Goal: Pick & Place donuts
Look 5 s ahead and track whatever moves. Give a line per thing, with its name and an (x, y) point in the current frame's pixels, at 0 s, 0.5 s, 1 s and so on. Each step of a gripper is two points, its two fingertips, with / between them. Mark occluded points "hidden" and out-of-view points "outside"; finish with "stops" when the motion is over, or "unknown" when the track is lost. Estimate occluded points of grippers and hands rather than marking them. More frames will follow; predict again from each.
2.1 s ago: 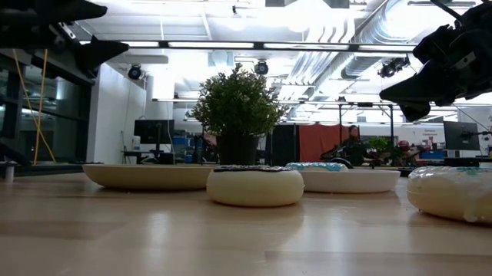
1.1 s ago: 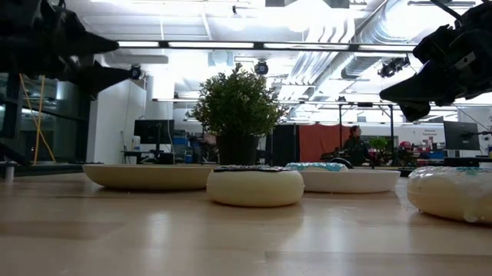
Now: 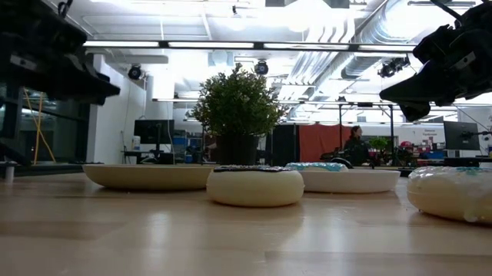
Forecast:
robot's left gripper: (115, 95)/(115, 95) (123, 102)/(123, 102) (125, 70)/(125, 70) (114, 38)/(114, 38) (114, 38)/(114, 38) (114, 49)/(114, 49) stops
robot's right gripper: (381, 96)/(381, 96) (381, 96)/(381, 96) (381, 96)/(381, 96) (381, 96)/(381, 96) (381, 96)/(381, 96) (381, 96)/(381, 96) (381, 96)/(381, 96) (381, 96)/(381, 96) (386, 56)/(386, 56) (410, 35)/(410, 35) (448, 52)/(448, 52)

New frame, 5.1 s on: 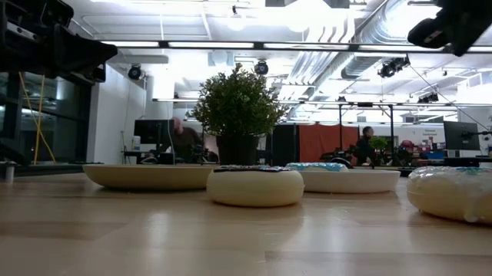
robot's right gripper: (462, 52)/(462, 52) outside outside outside/(479, 144) outside/(470, 166) outside/(466, 172) outside/(459, 187) outside/(464, 198) outside/(472, 199) outside/(485, 201) outside/(487, 201)

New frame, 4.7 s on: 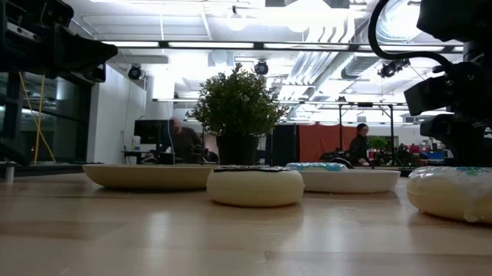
small orange donut: hidden hidden (449, 148) (365, 82) (274, 63) (239, 90) (217, 124) (195, 159) (193, 164) hidden hidden
robot's right gripper: outside/(487, 201) outside/(486, 201) (476, 163)/(451, 168) (367, 78)/(356, 93) (269, 56)/(267, 68) (209, 100)/(214, 108) (194, 146)/(201, 150) (188, 159)/(196, 162) (183, 159)/(191, 162) (183, 168)/(192, 171) (183, 177)/(191, 179)

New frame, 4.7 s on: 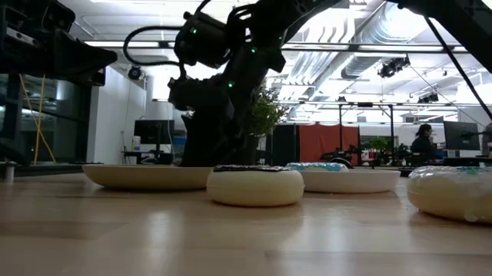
robot's right gripper: (182, 176)/(191, 179) (183, 178)/(191, 179) (183, 178)/(191, 180) (183, 178)/(191, 180) (182, 177)/(191, 180) (183, 176)/(195, 178) (193, 161)/(204, 163) (222, 97)/(222, 114) (301, 52)/(277, 72) (342, 24)/(287, 59) (289, 78)/(265, 99)

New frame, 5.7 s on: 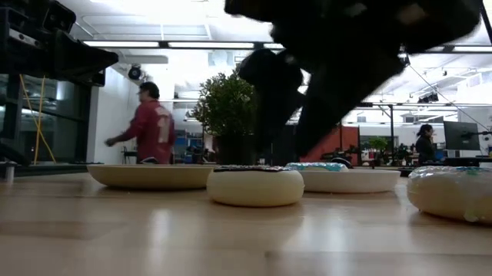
chocolate-frosted donut: (255, 186) (255, 186) (255, 186) (255, 186) (255, 186) (257, 187) (260, 187) (262, 186) (262, 186) (262, 186) (266, 160)
robot's right gripper: (292, 148)/(255, 146) (281, 153)/(251, 149) (284, 160)/(252, 157) (294, 184)/(256, 175) (290, 198)/(255, 185) (281, 197)/(256, 186) (276, 195)/(260, 188) (285, 197)/(268, 190) (285, 197)/(268, 190) (284, 197)/(267, 191) (279, 180)/(267, 176)

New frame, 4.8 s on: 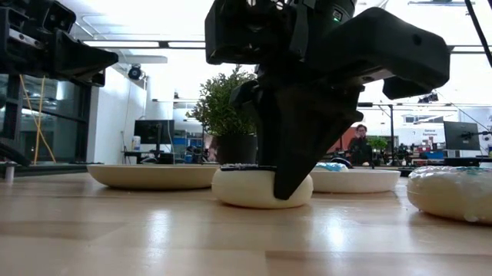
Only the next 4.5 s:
chocolate-frosted donut: (262, 186) (271, 121) (306, 89) (300, 104) (298, 121) (297, 140) (297, 159) (296, 159) (300, 170) (298, 173)
robot's right gripper: (280, 195)/(267, 190) (286, 123)/(274, 124) (305, 85)/(303, 90) (292, 100)/(299, 102) (283, 111)/(291, 111) (280, 140)/(289, 140) (281, 159)/(290, 158) (281, 159)/(290, 158) (288, 172)/(297, 170) (285, 172)/(293, 171)

